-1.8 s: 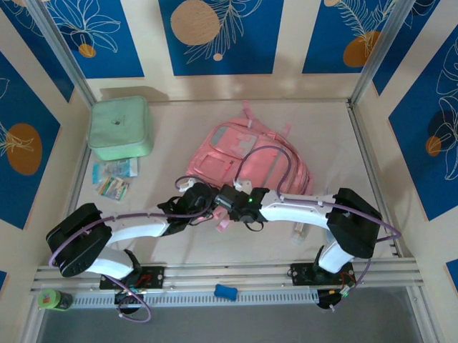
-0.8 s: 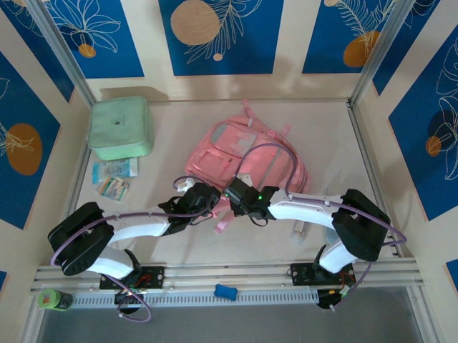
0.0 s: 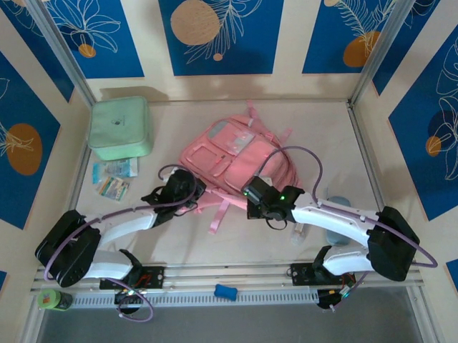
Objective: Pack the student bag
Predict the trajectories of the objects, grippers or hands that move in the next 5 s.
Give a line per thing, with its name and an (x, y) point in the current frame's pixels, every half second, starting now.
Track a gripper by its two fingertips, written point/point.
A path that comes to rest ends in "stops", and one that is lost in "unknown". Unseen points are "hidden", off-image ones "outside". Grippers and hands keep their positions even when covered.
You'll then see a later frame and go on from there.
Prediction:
pink backpack: (238, 159) (235, 158) (232, 158) (232, 159) (231, 160) (227, 161) (224, 161) (223, 161) (228, 160) (232, 159) (231, 159)
robot's left gripper: (202, 184)/(202, 184) (193, 180)/(198, 175) (211, 202)/(224, 191) (229, 206)/(241, 193) (232, 200)/(232, 199) (219, 195)/(219, 194) (215, 196)/(215, 196) (211, 194)/(211, 193) (202, 176)/(202, 176) (193, 196)/(205, 188) (212, 198)/(215, 195)
robot's right gripper: (258, 206)/(258, 206) (255, 211)/(255, 211) (253, 212)/(254, 212) (253, 212)/(253, 212) (255, 212)/(255, 212) (263, 206)/(263, 206) (253, 208)/(255, 208) (263, 206)/(264, 206) (243, 211)/(243, 211) (236, 209)/(236, 209) (238, 209)/(238, 209)

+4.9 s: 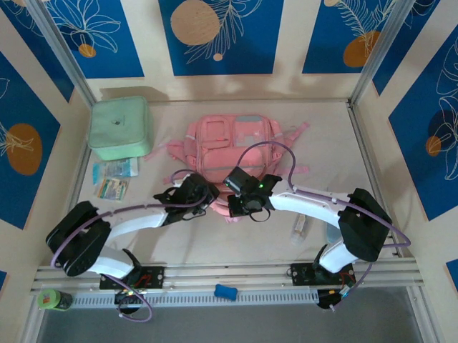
pink backpack: (233, 159) (229, 159) (217, 161) (211, 161) (208, 161) (207, 161) (207, 160) (207, 159) (206, 160) (206, 160) (210, 159)
robot's left gripper: (208, 200)/(216, 192) (201, 188)/(201, 188) (172, 184)/(172, 184) (166, 184)/(166, 184) (162, 184)/(173, 176) (206, 209)/(219, 197) (213, 202)/(217, 198) (204, 201)/(204, 201) (195, 202)/(195, 202) (193, 198)/(200, 195) (220, 199)/(224, 198)
robot's right gripper: (237, 209)/(237, 209) (245, 207)/(246, 206) (253, 198)/(253, 198) (258, 184)/(259, 184) (248, 192)/(248, 192) (247, 193)/(247, 193) (250, 191)/(250, 191) (256, 182)/(256, 182) (247, 171)/(258, 173) (244, 166)/(254, 170) (246, 161)/(246, 161)

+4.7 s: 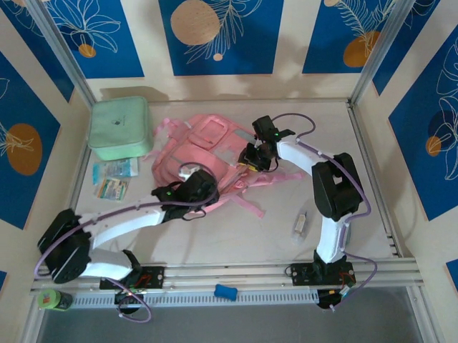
pink backpack: (207, 159) (213, 158) (223, 155) (227, 154) (227, 154) (226, 153) (223, 153) stops
robot's left gripper: (208, 195)/(215, 192) (222, 203)/(225, 202) (199, 187)/(205, 186) (222, 188)/(235, 188) (229, 192)/(241, 192) (222, 194)/(233, 193) (221, 193)/(232, 192) (221, 189)/(238, 189) (231, 180)/(243, 180) (235, 180)/(242, 180) (238, 177)/(239, 177)
robot's right gripper: (243, 163)/(251, 167) (247, 157)/(247, 157) (253, 170)/(253, 171) (252, 166)/(252, 166) (251, 170)/(255, 175) (246, 175)/(252, 183) (243, 175)/(250, 184) (247, 174)/(248, 174) (247, 170)/(247, 170) stops

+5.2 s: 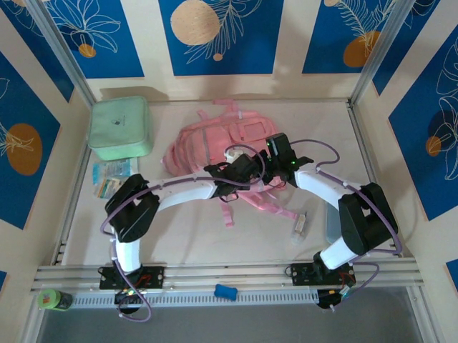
pink backpack: (223, 149) (221, 152) (218, 153) (216, 155) (216, 155) (220, 158) (222, 159) (222, 160) (224, 160) stops
robot's left gripper: (238, 177)/(238, 177) (227, 183)/(227, 183) (230, 186)/(231, 186) (227, 189)/(227, 189) (228, 188)/(228, 188) (218, 187)/(219, 187) (221, 190)/(221, 190) (220, 192)/(220, 192) (211, 194)/(211, 194) stops
robot's right gripper: (247, 168)/(247, 168) (248, 169)/(248, 169) (253, 150)/(254, 151) (238, 175)/(246, 185) (235, 176)/(236, 177) (256, 161)/(256, 161) (234, 174)/(245, 182) (233, 179)/(233, 180) (257, 166)/(257, 167) (228, 175)/(237, 183) (231, 178)/(232, 178)

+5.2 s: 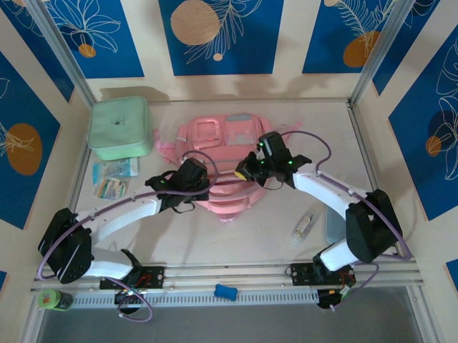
pink backpack: (226, 161) (219, 159) (219, 159) (219, 159) (218, 162) (222, 170) (224, 170) (225, 169) (229, 168) stops
robot's left gripper: (203, 188)/(203, 188) (190, 180)/(190, 180) (190, 182)/(190, 182) (190, 182)/(190, 182) (189, 181)/(189, 181) (180, 182)/(180, 181) (181, 174)/(181, 174) (185, 170)/(185, 170) (200, 177)/(201, 177) (191, 170)/(192, 170) (183, 169)/(194, 167)
robot's right gripper: (237, 172)/(237, 172) (224, 173)/(231, 177) (213, 180)/(220, 173) (204, 185)/(210, 167) (204, 177)/(204, 174) (215, 178)/(215, 177) (219, 181)/(220, 180) (222, 180)/(222, 179) (229, 176)/(233, 162) (230, 177)/(231, 171) (231, 175)/(247, 158)

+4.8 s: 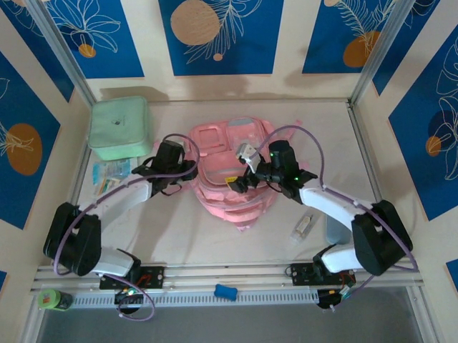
blue pencil case: (337, 220) (337, 220) (337, 220) (331, 218) (299, 207) (297, 207) (295, 207) (293, 208) (293, 203) (293, 198) (293, 194)
clear stationery packet: (305, 224) (305, 224) (305, 224) (301, 223) (280, 218) (277, 218) (275, 217) stops
robot's left gripper: (185, 169)/(193, 168) (200, 182)/(215, 181) (213, 195)/(234, 197) (216, 198)/(237, 201) (216, 199)/(237, 201) (218, 195)/(240, 197) (215, 195)/(238, 198) (213, 187)/(237, 193) (206, 176)/(230, 187) (223, 169)/(237, 185) (236, 172)/(246, 190)
robot's right gripper: (227, 178)/(238, 157) (262, 163)/(286, 165) (325, 183)/(345, 202) (332, 202)/(345, 225) (304, 186)/(314, 210) (295, 201)/(313, 220) (281, 211)/(304, 224) (283, 211)/(304, 222) (286, 207)/(304, 216) (285, 198)/(301, 207) (283, 199)/(300, 207)

